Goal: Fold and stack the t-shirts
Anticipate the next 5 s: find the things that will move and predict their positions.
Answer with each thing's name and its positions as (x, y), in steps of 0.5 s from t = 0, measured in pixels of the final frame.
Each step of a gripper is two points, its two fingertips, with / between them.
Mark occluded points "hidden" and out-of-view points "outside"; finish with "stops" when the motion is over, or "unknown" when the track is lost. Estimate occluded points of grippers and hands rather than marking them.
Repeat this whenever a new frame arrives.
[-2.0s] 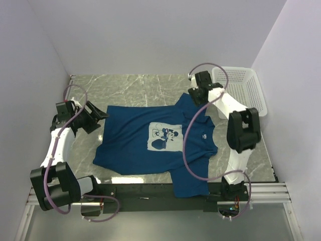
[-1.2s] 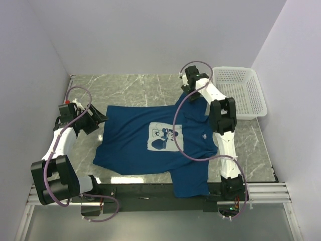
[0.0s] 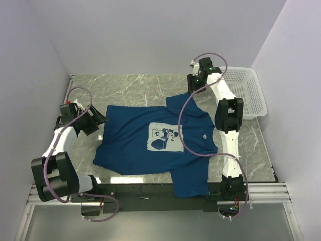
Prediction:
robot's left gripper: (98, 127)/(107, 119) (99, 129)/(108, 120) (98, 129)/(107, 121) (98, 129)/(107, 121) (98, 129)/(107, 121) (98, 129)/(107, 121) (99, 130)/(107, 122) (101, 109)/(106, 105) (108, 106)/(114, 103) (103, 108)/(110, 105) (109, 108)/(112, 107)
robot's right gripper: (187, 94)/(194, 93) (184, 90)/(189, 91) (188, 90)/(193, 92) (187, 92)/(191, 94) (188, 93)/(191, 95) (188, 96)/(190, 96) (187, 96)/(187, 96) (188, 95)/(188, 95) (185, 92)/(185, 92) (184, 95)/(184, 95) (184, 96)/(184, 96)

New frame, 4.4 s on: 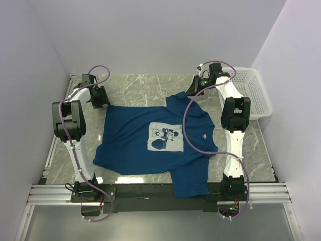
blue Mickey Mouse t-shirt: (160, 141) (160, 141) (160, 141) (156, 112) (170, 102) (162, 136) (157, 146) (150, 137) (150, 134) (149, 134) (149, 138)
robot's left gripper: (103, 107)/(110, 104) (107, 108)/(112, 107) (111, 108)/(111, 108) (94, 71)/(94, 71) (56, 59)/(56, 59) (55, 69)/(55, 69) (98, 99)/(98, 99) (104, 95)/(104, 95) (101, 92)/(101, 92) (102, 94)/(102, 94) (98, 101)/(98, 101)
robot's right gripper: (184, 95)/(184, 95) (184, 96)/(184, 96) (186, 95)/(186, 95) (205, 54)/(205, 54) (263, 35)/(263, 35) (260, 35)/(260, 35) (197, 78)/(197, 78) (189, 75)/(189, 75) (189, 75)/(189, 75) (185, 85)/(185, 85) (186, 95)/(186, 95)

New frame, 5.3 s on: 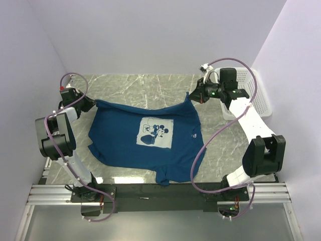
robot's left gripper: (96, 102)/(96, 102) (95, 103)/(95, 103) (95, 104)/(95, 104) (89, 112)/(93, 107) (74, 117)/(80, 108) (79, 119)/(84, 110) (83, 120)/(88, 112) (89, 123)/(95, 116) (92, 124)/(97, 118) stops
robot's right gripper: (188, 97)/(188, 97) (189, 100)/(189, 100) (189, 103)/(189, 103) (190, 106)/(190, 106) (191, 116)/(191, 116) (193, 127)/(193, 127) (198, 144)/(201, 137) (182, 130)/(186, 125) (181, 129)/(186, 124) (182, 129)/(182, 129) (172, 150)/(172, 147)

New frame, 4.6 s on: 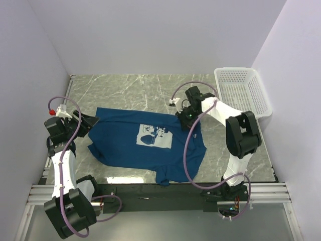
robot's right gripper: (182, 130)/(182, 130) (168, 158)/(168, 149) (187, 120)/(192, 117) (186, 116)/(194, 113) (186, 118)/(194, 114) (199, 118)/(206, 115) (195, 120)/(201, 117) (193, 116)/(197, 114) (194, 116)/(196, 115) stops

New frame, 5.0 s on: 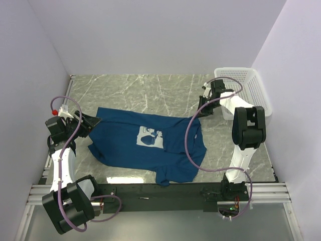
robot's right gripper: (195, 117)/(195, 117) (186, 117)/(186, 117) (183, 139)/(183, 139) (189, 134)/(190, 126) (184, 128)/(183, 122) (185, 135)/(186, 129) (188, 140)/(188, 138) (191, 145)/(190, 139) (184, 142)/(182, 135) (186, 142)/(183, 136) (190, 147)/(187, 140)

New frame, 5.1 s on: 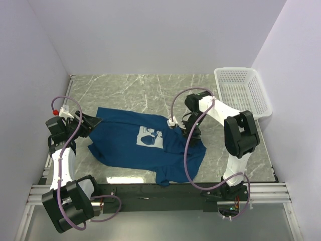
robot's right gripper: (190, 147)/(187, 140) (195, 155)/(192, 150) (186, 149)/(182, 141) (187, 147)/(183, 140) (194, 153)/(190, 146) (193, 145)/(190, 137) (190, 144)/(187, 137) (194, 147)/(191, 141) (195, 145)/(191, 137) (191, 141)/(188, 133) (194, 144)/(194, 143)

